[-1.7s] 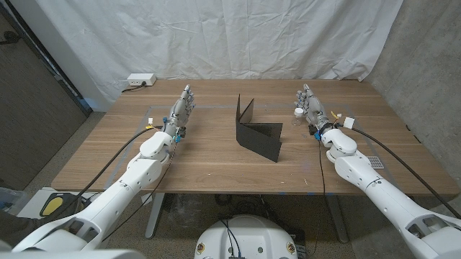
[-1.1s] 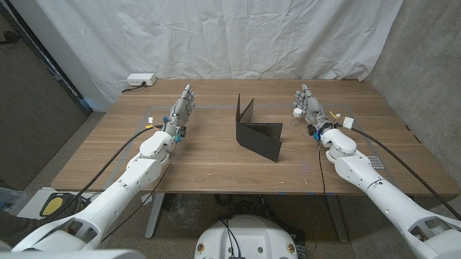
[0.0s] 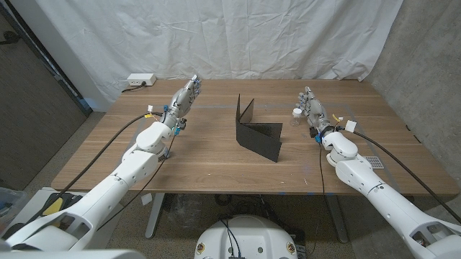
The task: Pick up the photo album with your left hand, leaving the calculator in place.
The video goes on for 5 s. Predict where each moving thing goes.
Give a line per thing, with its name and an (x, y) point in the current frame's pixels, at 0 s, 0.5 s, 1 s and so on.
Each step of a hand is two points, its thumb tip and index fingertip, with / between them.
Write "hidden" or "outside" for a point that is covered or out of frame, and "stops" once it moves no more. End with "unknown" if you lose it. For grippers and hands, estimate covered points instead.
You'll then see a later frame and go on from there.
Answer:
left robot hand: (197, 76)/(200, 79) (199, 77)/(200, 76) (201, 78)/(201, 72) (202, 80)/(202, 68) (207, 82)/(205, 68) (214, 91)/(208, 68) (220, 96)/(212, 69) (223, 99)/(217, 70) (226, 104)/(221, 74) (225, 109)/(222, 78) (228, 113)/(226, 81)
right robot hand: (307, 87)/(300, 94) (307, 86)/(301, 93) (307, 86)/(301, 92) (308, 85)/(301, 91) (308, 84)/(301, 91) (309, 85)/(302, 91) (309, 85)/(302, 90) (310, 84)/(303, 90) (311, 82)/(303, 88) stops

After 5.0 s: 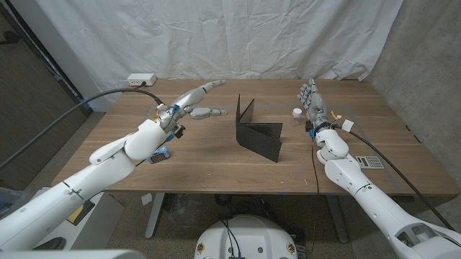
left robot hand: (228, 113)/(226, 81) (230, 116)/(231, 84) (233, 119)/(237, 87) (236, 122)/(241, 89) (236, 124)/(242, 92) (236, 127)/(242, 95) (235, 128)/(243, 97) (234, 129)/(244, 98) (236, 129)/(248, 100) (236, 130)/(250, 103) (236, 131)/(250, 105)

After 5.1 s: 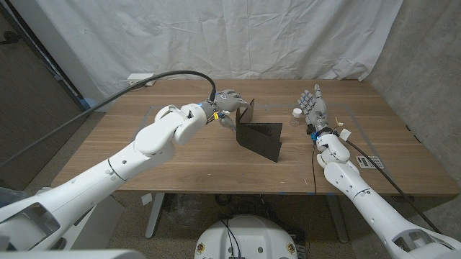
left robot hand: (236, 131)/(250, 106) (238, 133)/(253, 109) (240, 135)/(255, 112) (241, 138)/(257, 116) (242, 141)/(258, 121) (242, 141)/(256, 123) (243, 140)/(255, 125) (244, 139)/(252, 127) (244, 138)/(251, 127) (244, 137)/(250, 126) (244, 134)/(250, 125)

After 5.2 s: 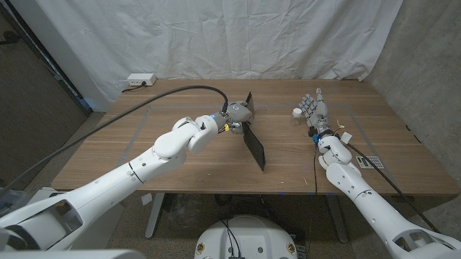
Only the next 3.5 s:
black photo album: (251, 132) (251, 130) (253, 128) (253, 124) (254, 121) (255, 116) (255, 110) (256, 104)
left robot hand: (244, 132)/(251, 124) (245, 129)/(251, 121) (245, 126)/(253, 120) (246, 122)/(253, 116) (247, 119)/(253, 113) (247, 114)/(255, 108) (248, 108)/(256, 102) (249, 102)/(256, 96)

